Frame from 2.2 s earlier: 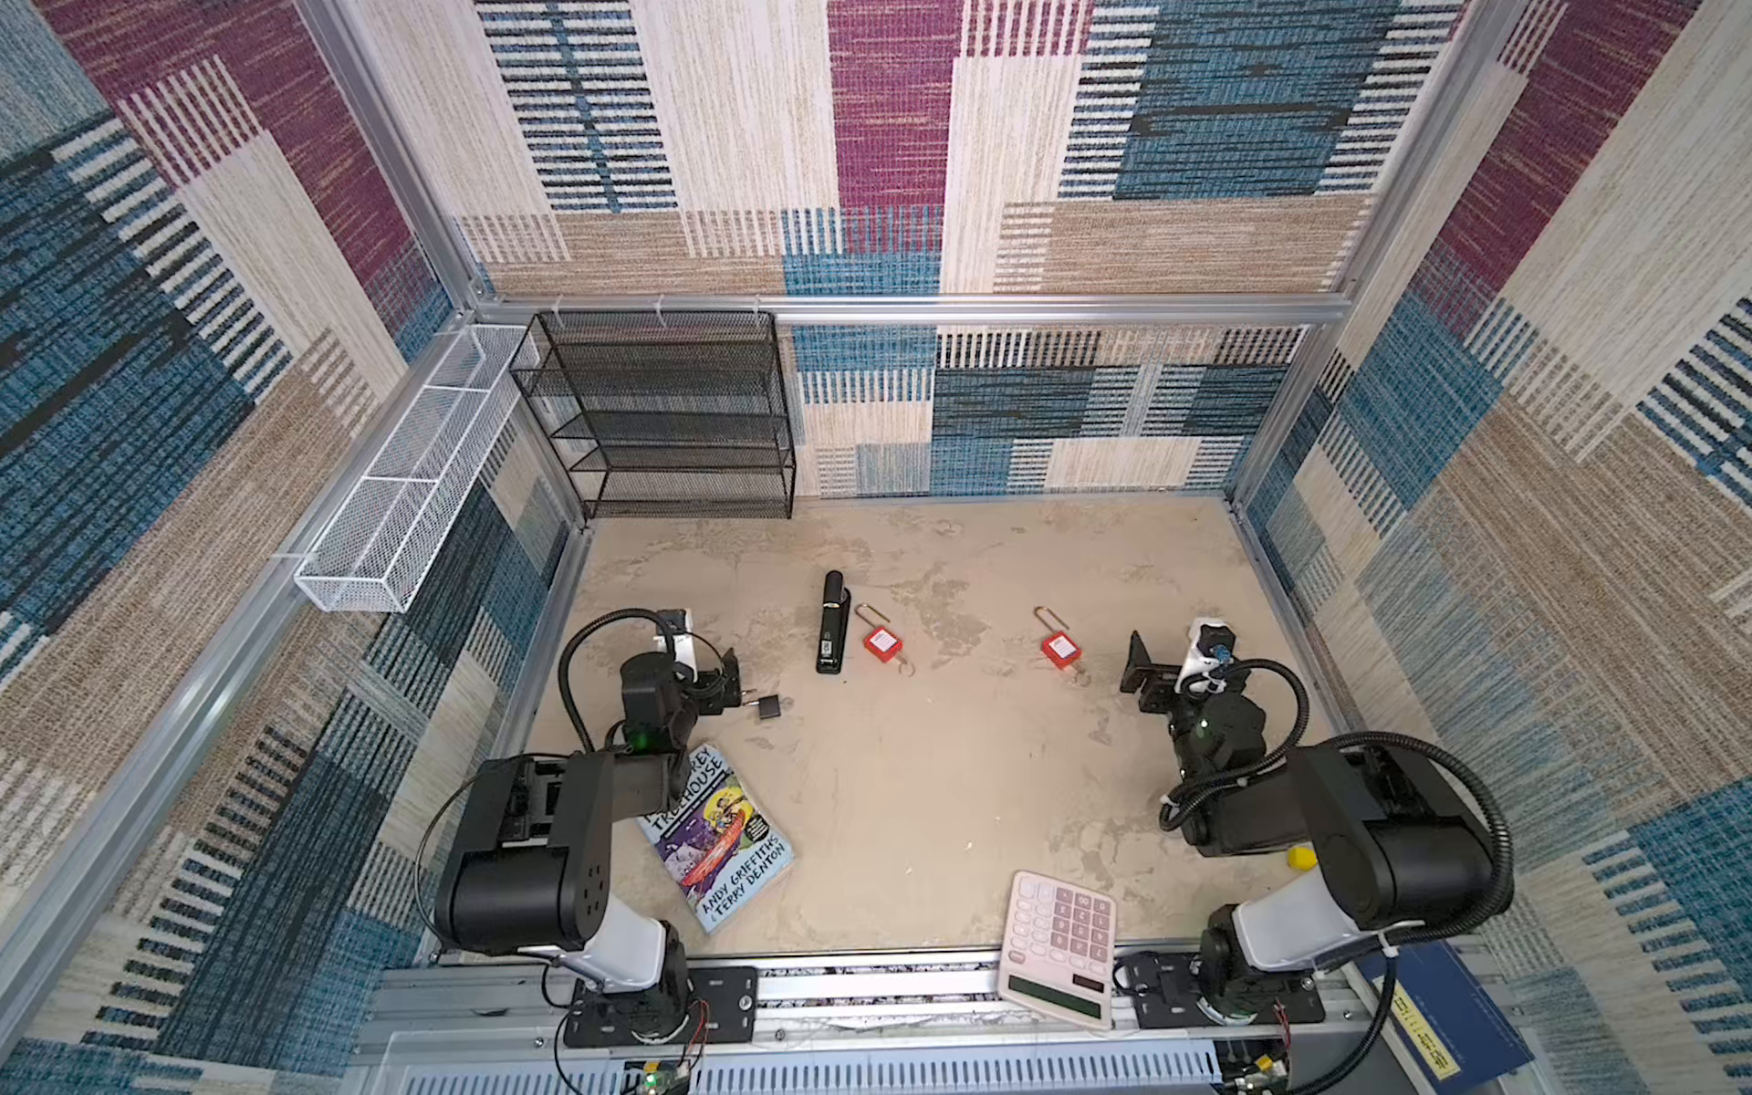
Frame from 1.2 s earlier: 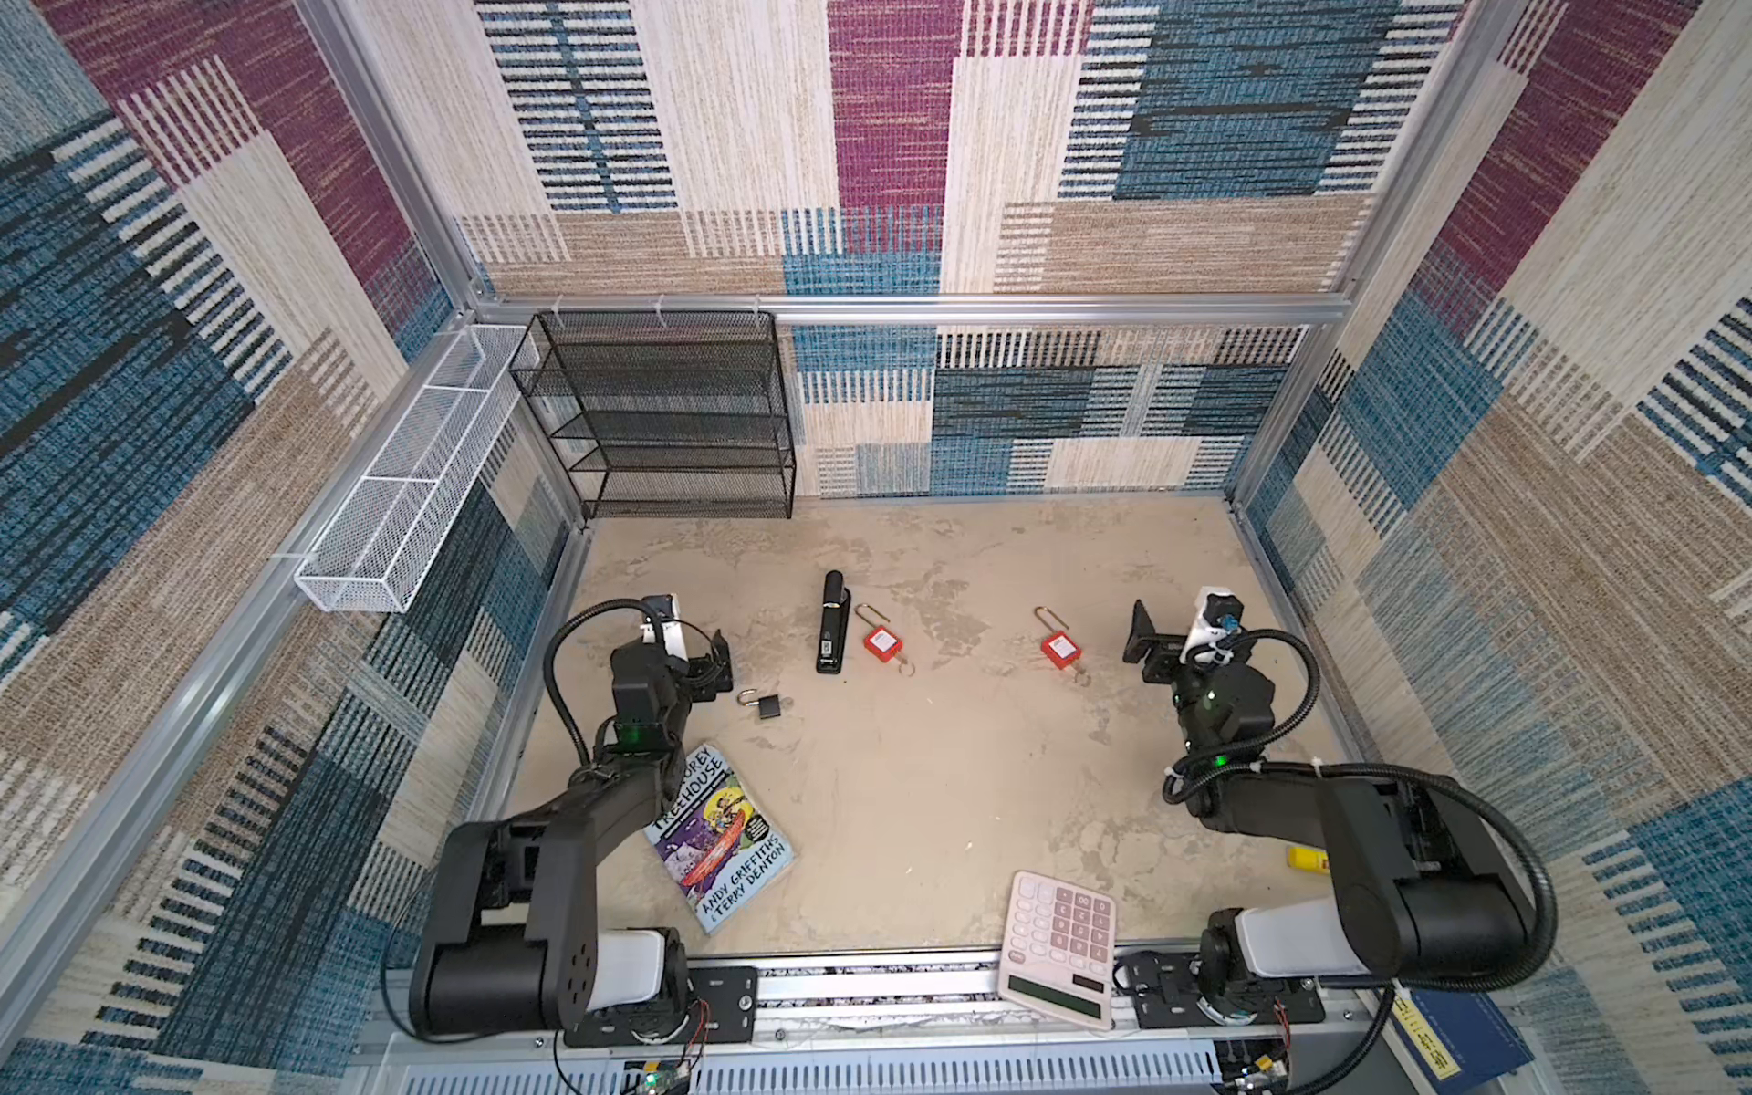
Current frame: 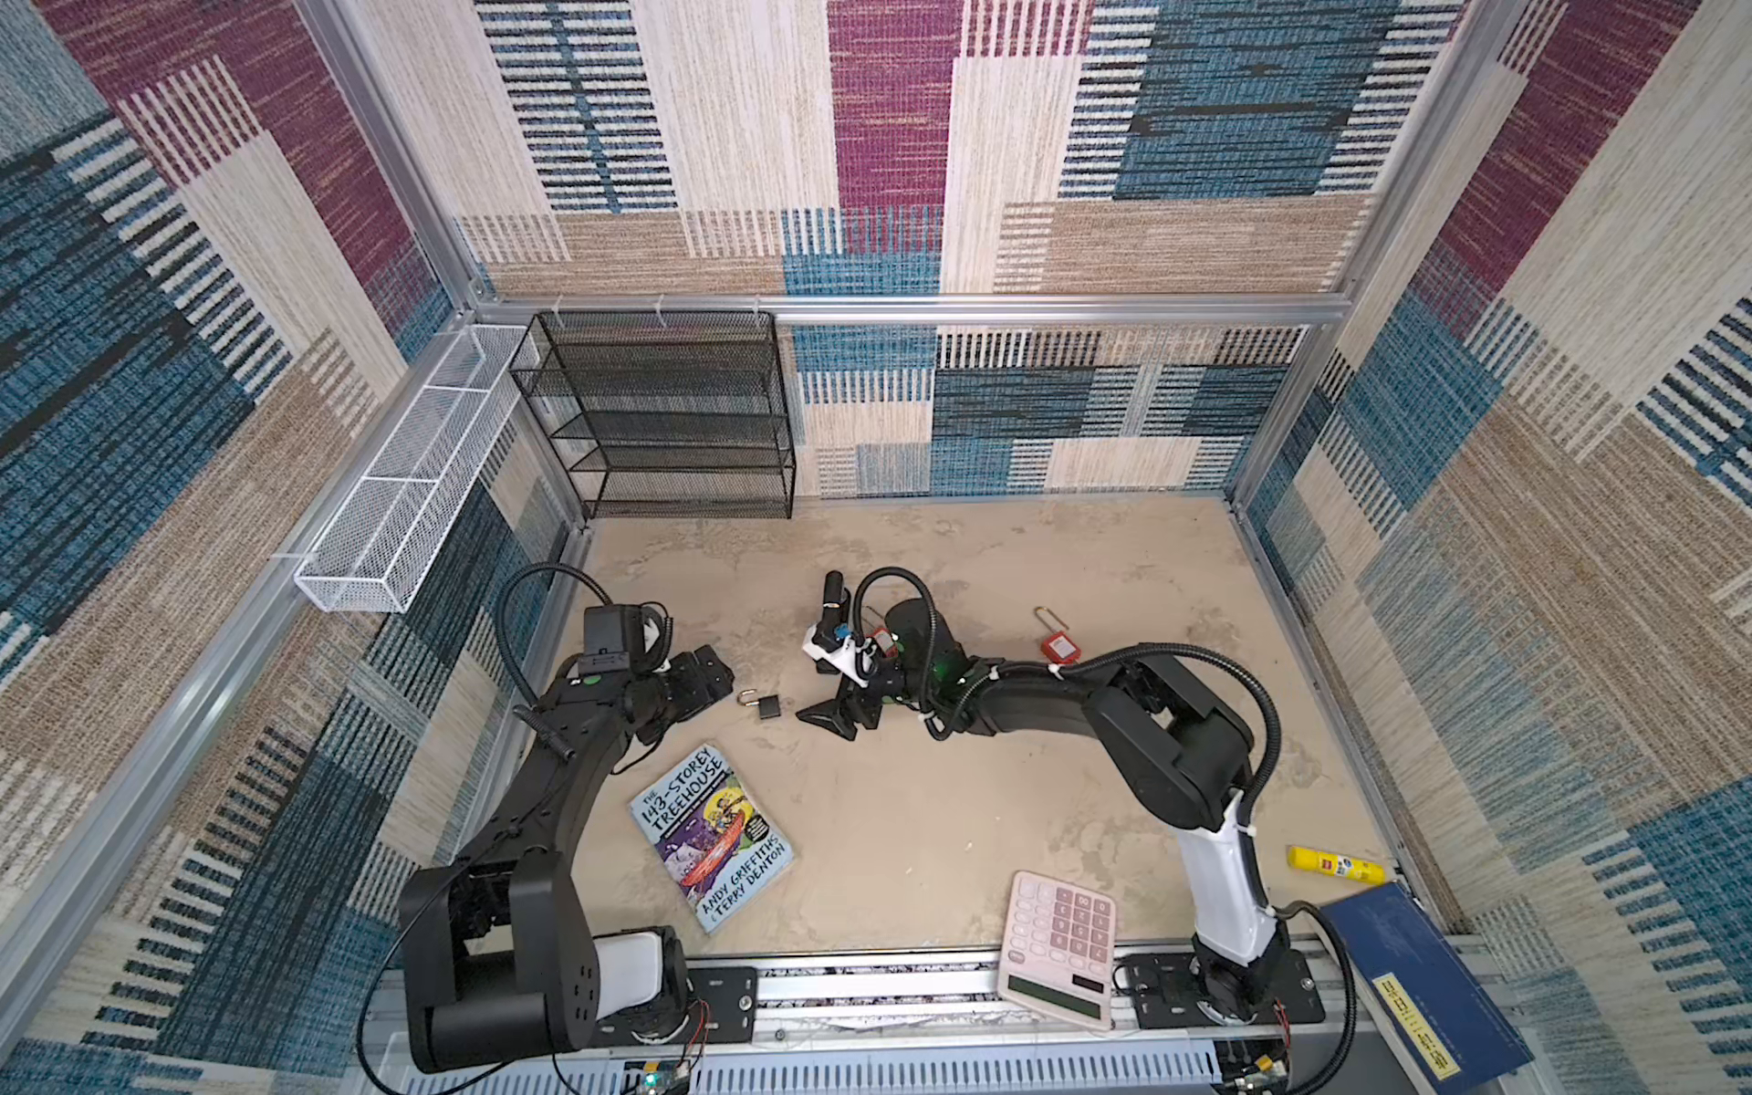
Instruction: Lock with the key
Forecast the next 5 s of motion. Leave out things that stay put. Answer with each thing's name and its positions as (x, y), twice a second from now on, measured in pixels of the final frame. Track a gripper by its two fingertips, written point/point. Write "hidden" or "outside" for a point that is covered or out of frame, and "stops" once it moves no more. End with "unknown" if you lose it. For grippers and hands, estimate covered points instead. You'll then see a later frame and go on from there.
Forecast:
black padlock: (764, 704) (764, 704) (764, 704) (764, 704) (768, 700) (793, 682) (817, 661) (836, 651) (843, 643) (842, 636) (842, 627)
small silver key: (786, 709) hidden hidden hidden hidden hidden hidden hidden hidden hidden (865, 630)
robot's left gripper: (681, 708)/(730, 676) (678, 709)/(720, 673) (698, 705)/(733, 671) (698, 711)/(734, 676) (703, 712)/(736, 677) (709, 701)/(739, 669) (765, 683)/(788, 654) (803, 656)/(820, 636) (818, 641)/(832, 625) (837, 640)/(843, 634) (840, 634)/(842, 632)
robot's right gripper: (800, 713)/(817, 661) (771, 720)/(779, 679) (766, 719)/(772, 684) (769, 723)/(772, 698) (771, 720)/(774, 701) (793, 688)/(799, 668) (827, 673)/(834, 653) (845, 662)/(852, 640) (849, 656)/(856, 632) (841, 649)/(846, 625) (839, 668)/(854, 609)

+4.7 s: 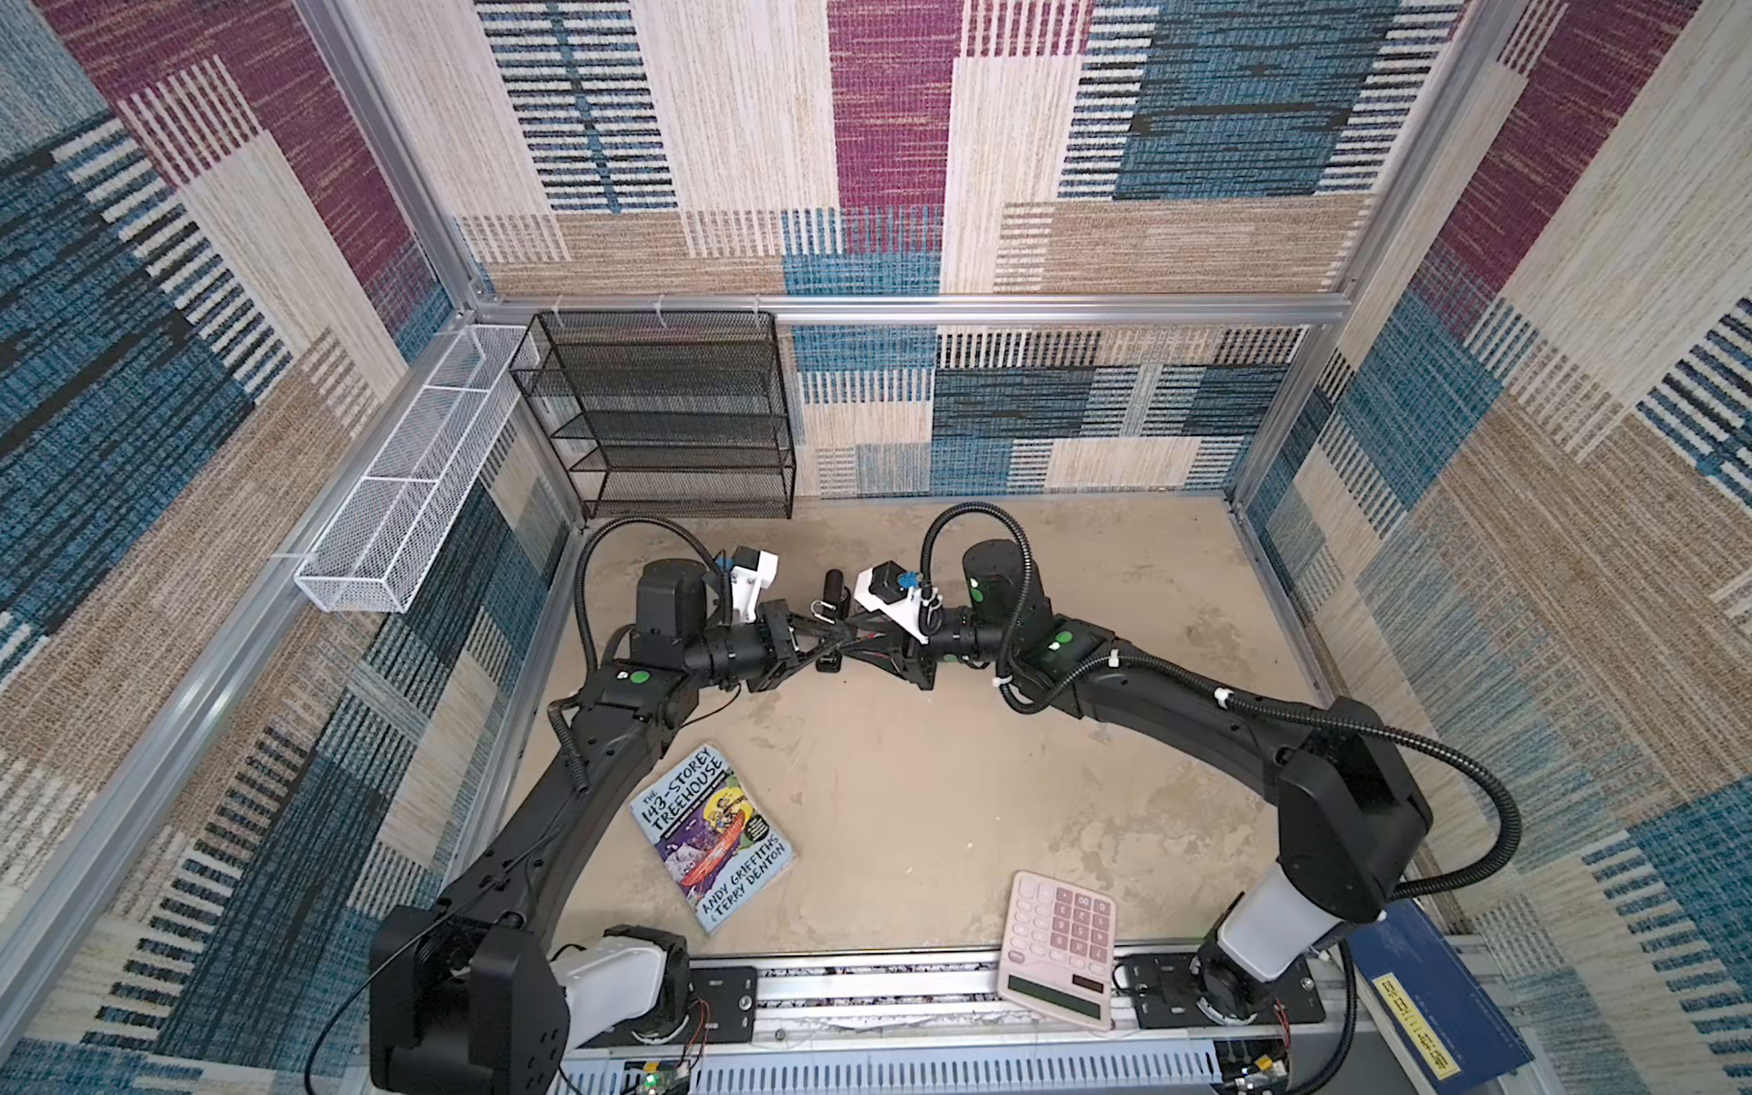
black padlock: (840, 635) (843, 621) (865, 564) (874, 562) (878, 561) (881, 563) (879, 564) (888, 571) (892, 581) stops
small silver key: hidden (865, 630) (892, 575) (904, 573) (908, 572) (911, 577) (909, 578) hidden hidden hidden hidden
robot's left gripper: (841, 635)/(841, 634) (841, 625)/(843, 623) (868, 573)/(869, 574) (879, 570)/(879, 572) (880, 572)/(881, 574) (882, 573)/(883, 574) (882, 572)/(883, 574) (878, 565)/(882, 574) (861, 554)/(867, 564) stops
robot's right gripper: (841, 650)/(847, 626) (868, 665)/(885, 608) (921, 617)/(932, 578) (916, 563)/(918, 541) (909, 570)/(908, 558) (895, 577)/(893, 568) (889, 574)/(889, 571) (898, 578)/(897, 573) (904, 592)/(904, 587) stops

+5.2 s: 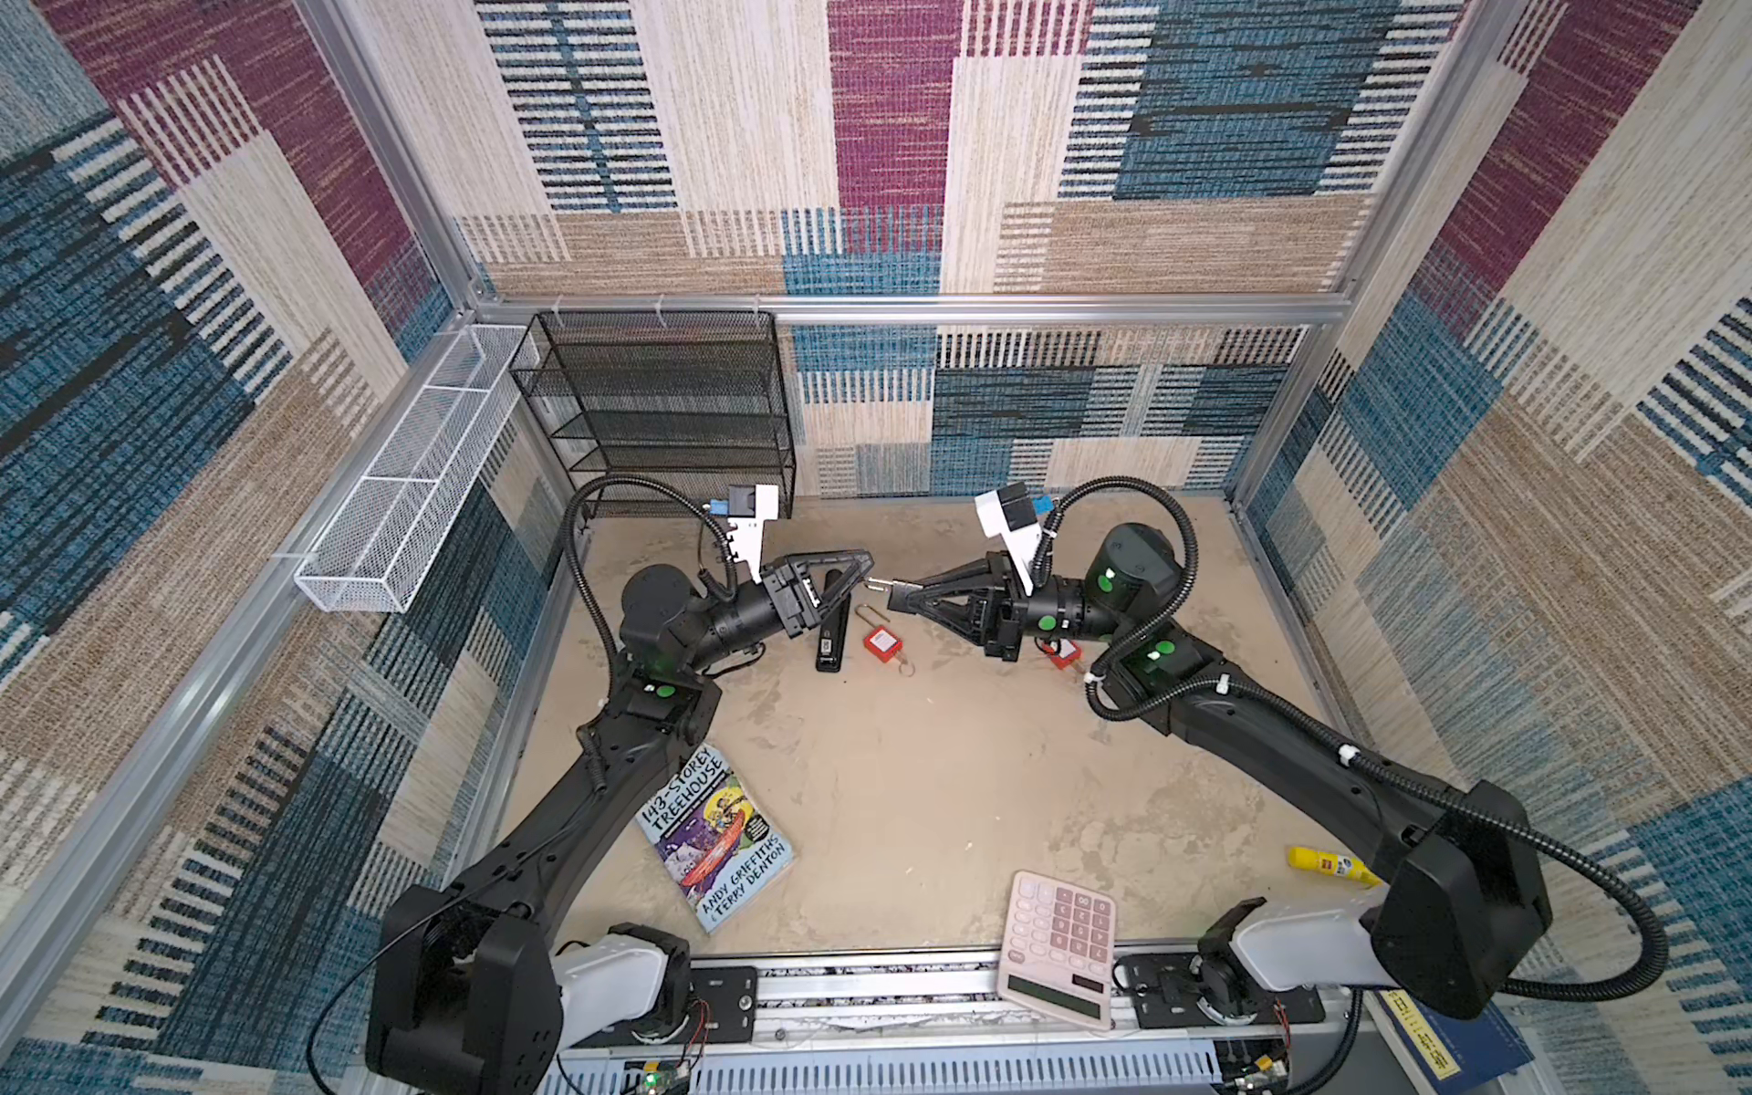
robot's right gripper: (908, 599)/(908, 592) (908, 596)/(908, 589) (910, 588)/(910, 582) (904, 575)/(904, 570) (900, 575)/(900, 570) (895, 574)/(894, 569) (890, 573)/(888, 570) (887, 566)/(885, 563) (886, 566)/(884, 563) (902, 586)/(896, 569) (898, 584)/(896, 576)

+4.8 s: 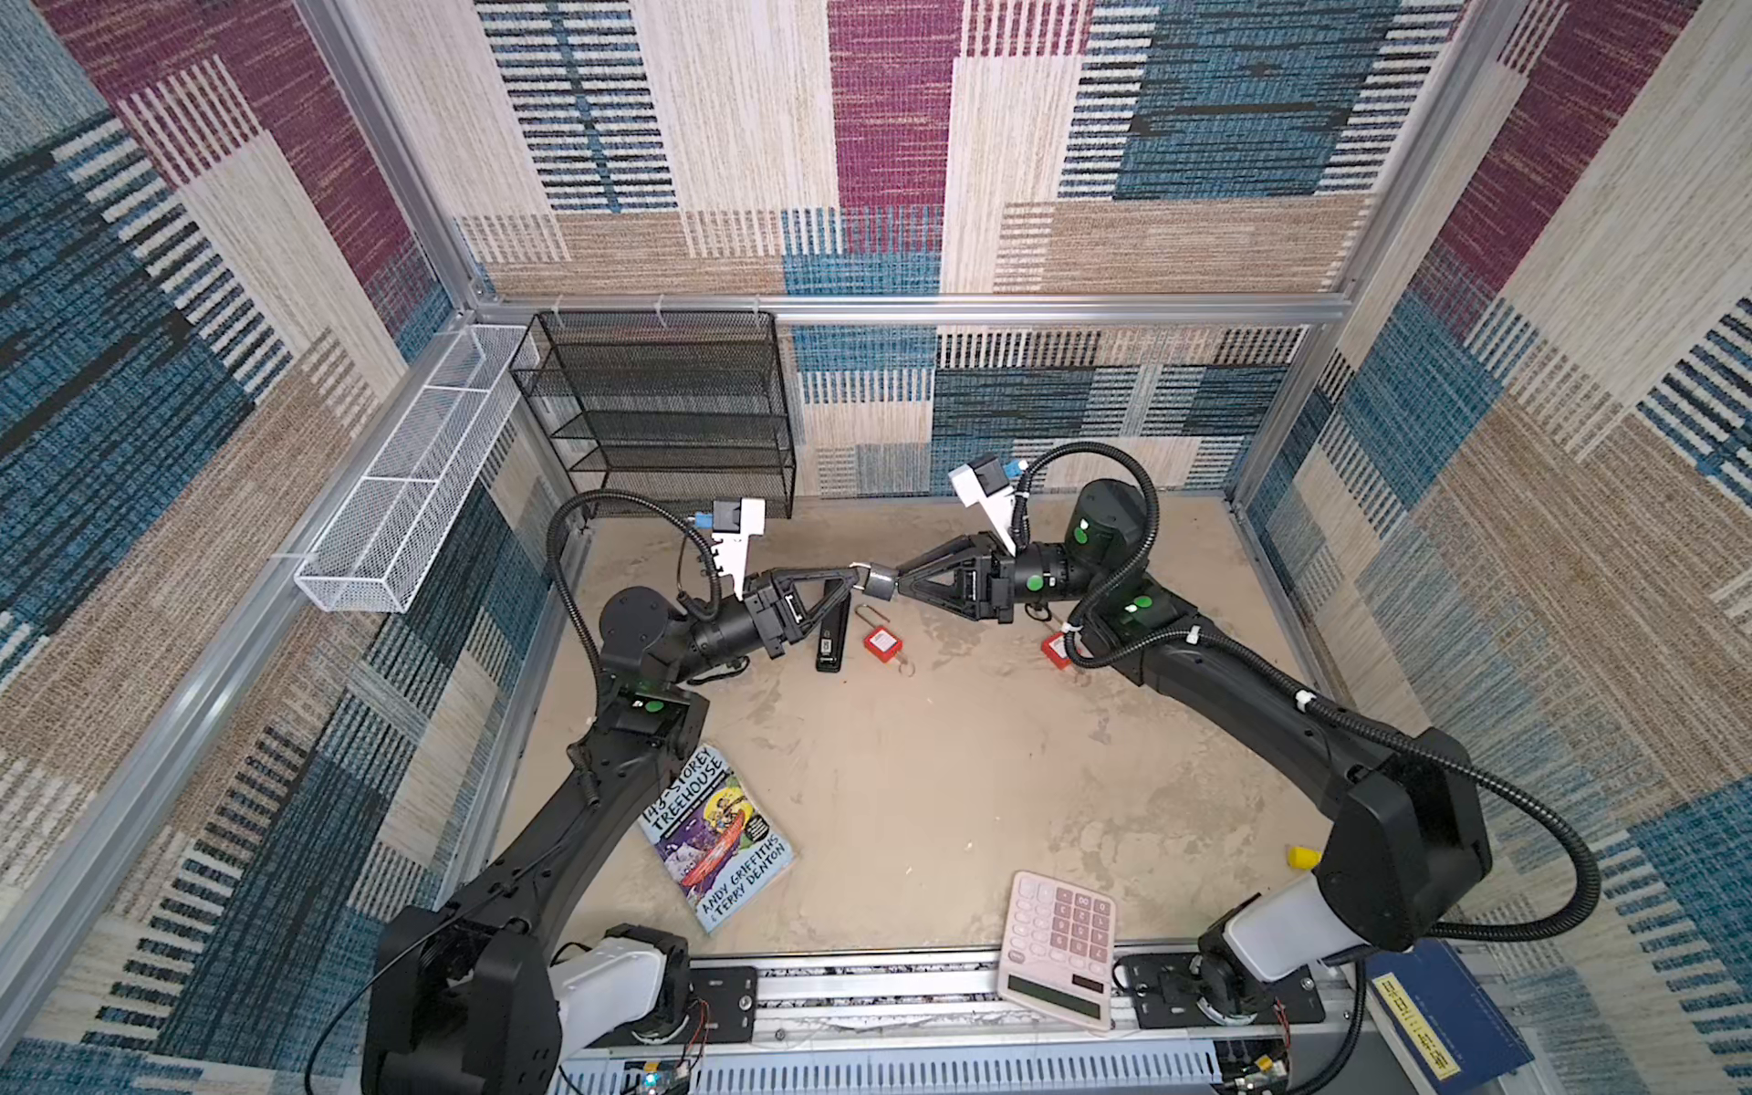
black padlock: (873, 580) (873, 580) (869, 580) (859, 578) (861, 648) (869, 720) (886, 750) (901, 751) stops
small silver key: (901, 586) (901, 589) (898, 588) (898, 586) (934, 578) (969, 573) (983, 575) stops
robot's left gripper: (854, 573)/(854, 573) (853, 572)/(853, 573) (850, 572)/(850, 572) (838, 572)/(839, 572) (834, 593)/(834, 593) (864, 715)/(865, 715) (885, 740)/(886, 741) (902, 739)/(903, 739) (911, 735)/(912, 735) stops
robot's right gripper: (900, 584)/(897, 574) (898, 588)/(897, 581) (898, 588)/(897, 586) (906, 592)/(905, 591) (943, 591)/(943, 590) (979, 578)/(979, 577) (988, 583)/(989, 583) stops

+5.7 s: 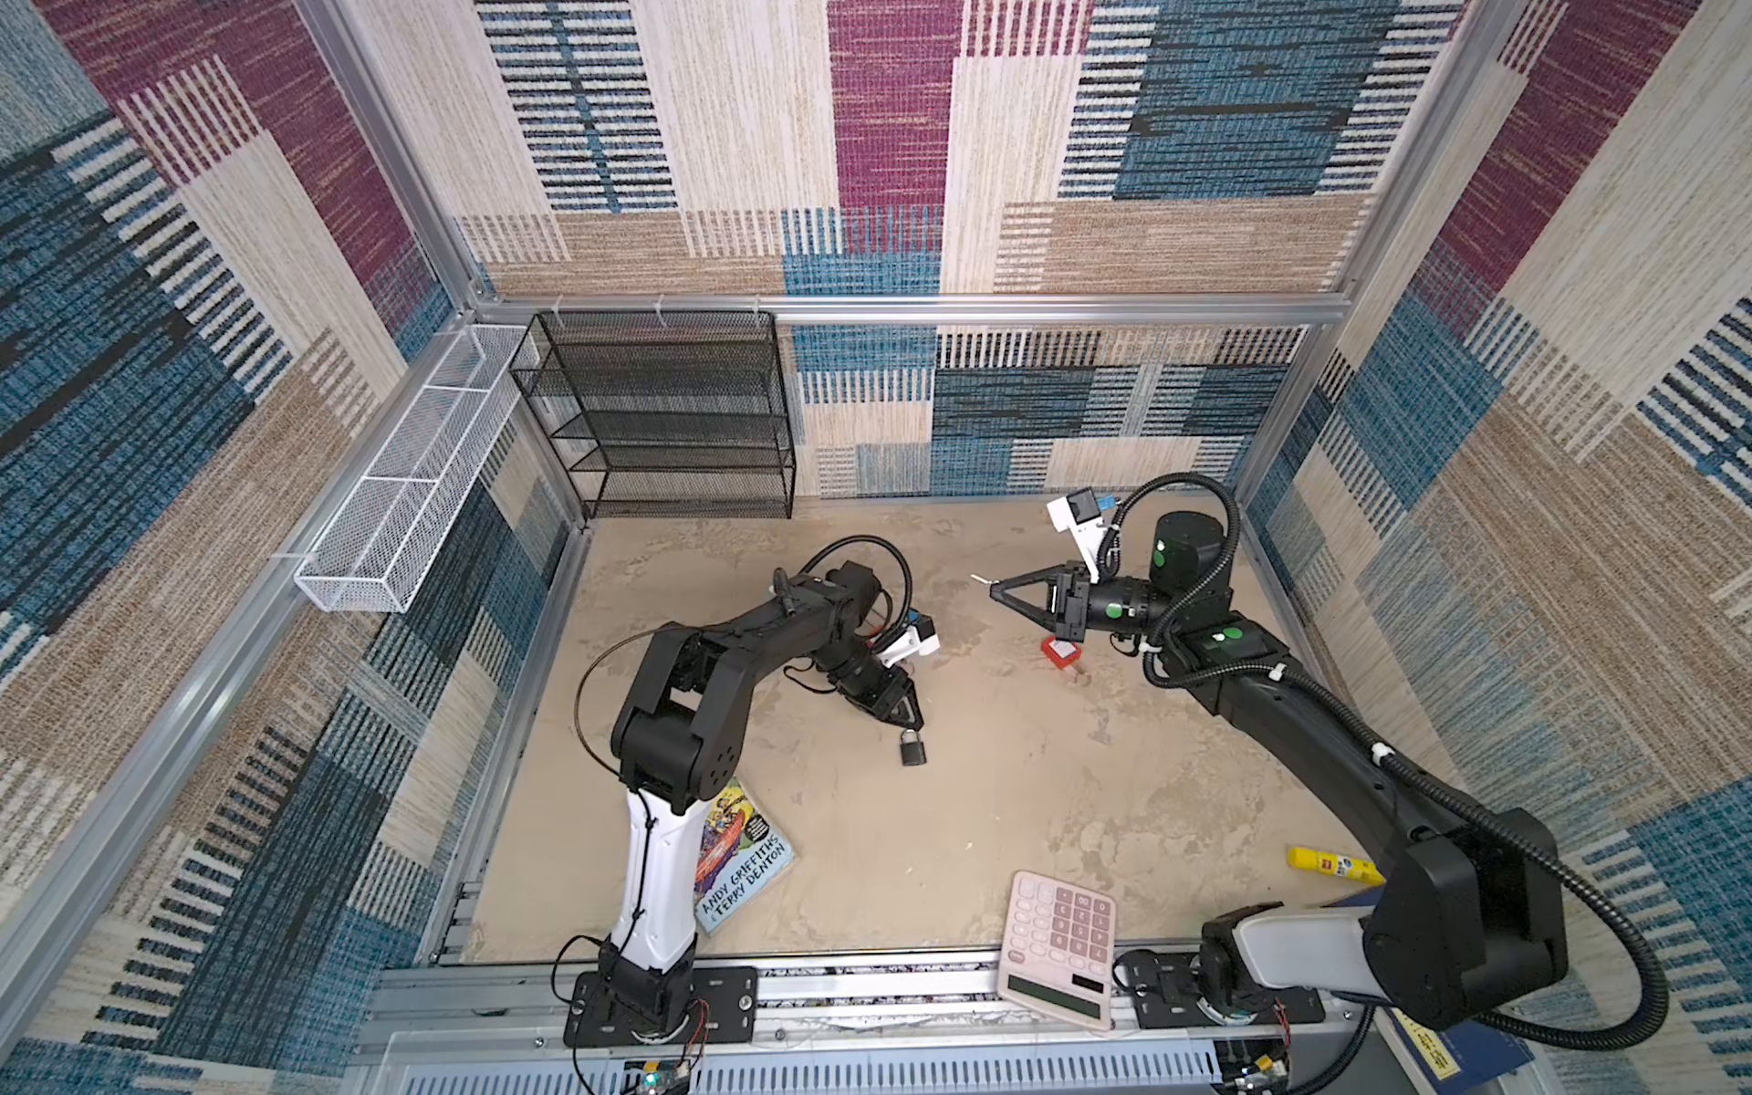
small silver key: (985, 580) (985, 578) (983, 578) (987, 583) (986, 629) (978, 713) (975, 751) (947, 754) (937, 750) stops
robot's left gripper: (908, 721)/(922, 728) (900, 730)/(921, 740) (904, 736)/(926, 745) (906, 733)/(928, 744) (878, 685)/(906, 694) (858, 681)/(890, 677) (848, 675)/(880, 670) (838, 665)/(869, 659) stops
robot's right gripper: (993, 590)/(993, 590) (991, 585)/(992, 584) (991, 586)/(992, 586) (993, 588)/(993, 588) (995, 620)/(996, 619) (977, 725)/(979, 725) (989, 754)/(990, 755) (947, 768)/(948, 770) (938, 752)/(939, 754) stops

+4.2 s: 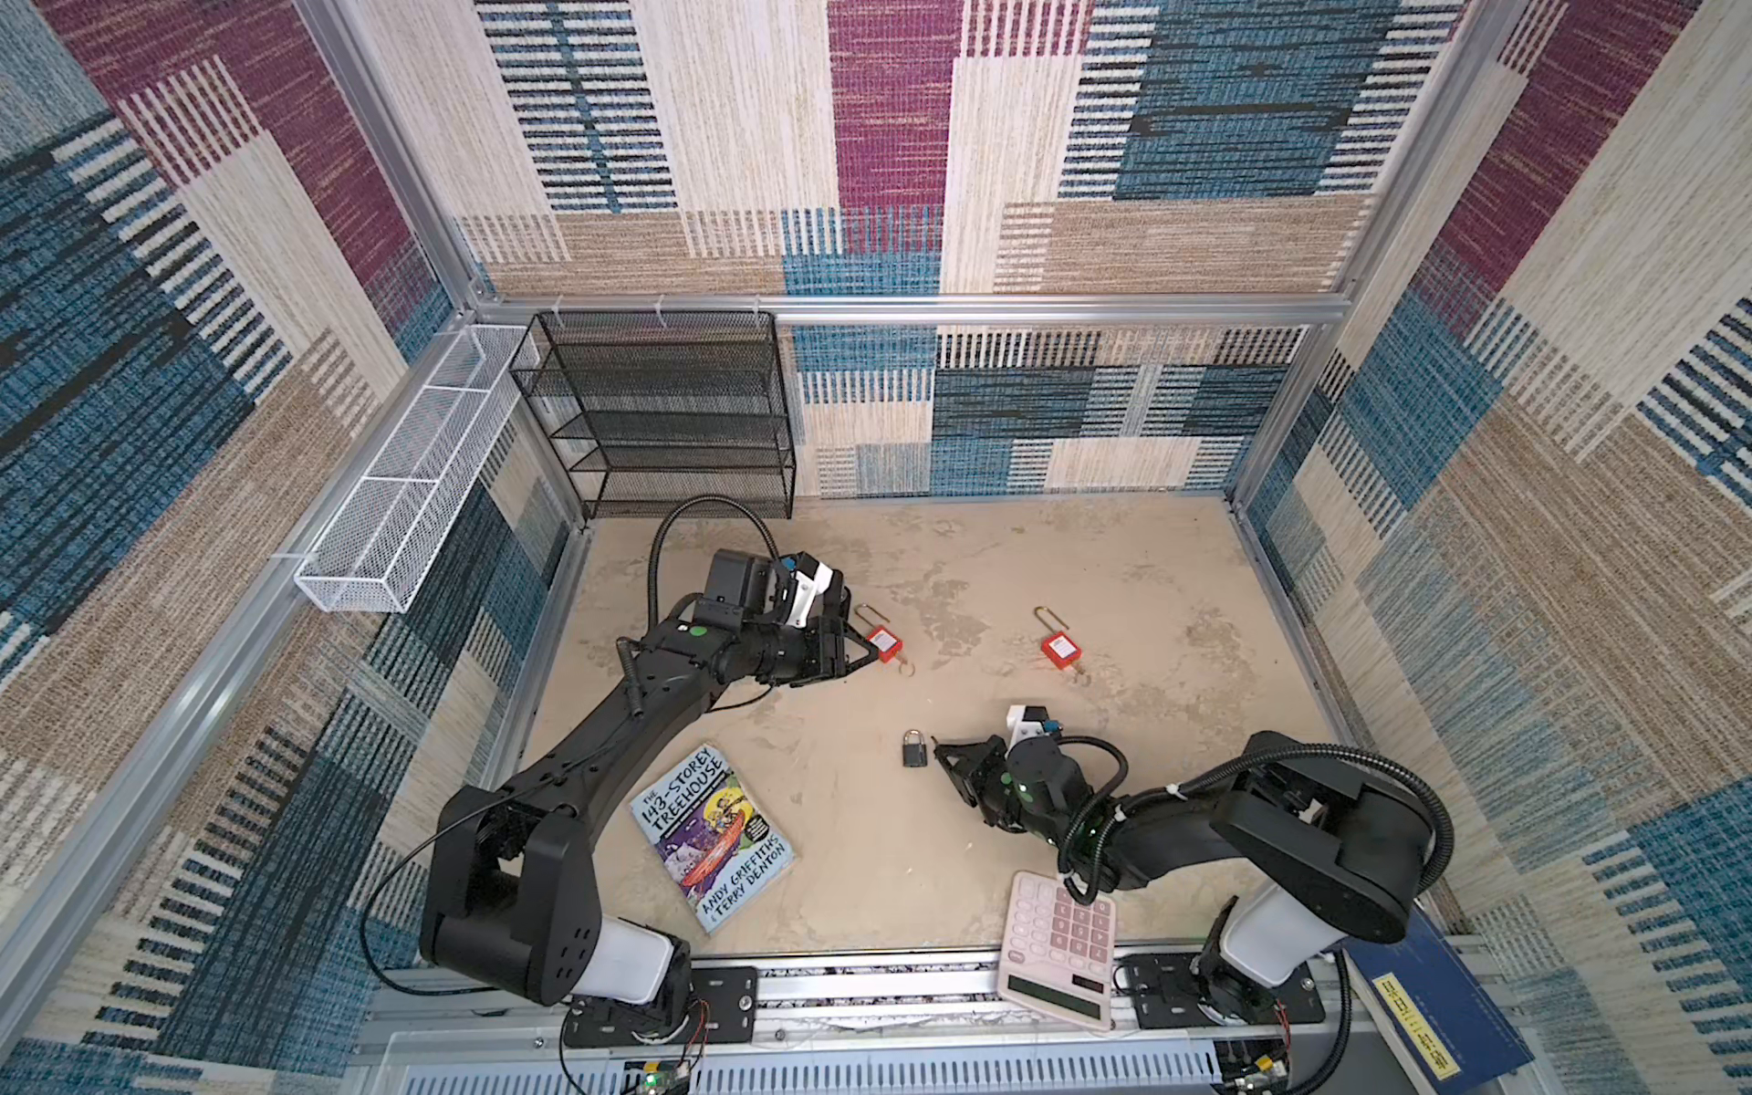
robot's right gripper: (938, 751)/(939, 753) (934, 752)/(935, 753) (938, 756)/(939, 757) (928, 741)/(938, 765) (932, 736)/(946, 767) (934, 644)/(975, 655) (901, 659)/(947, 636) (884, 661)/(922, 638) (876, 654)/(901, 636) (880, 652)/(898, 640) (909, 636)/(926, 623)

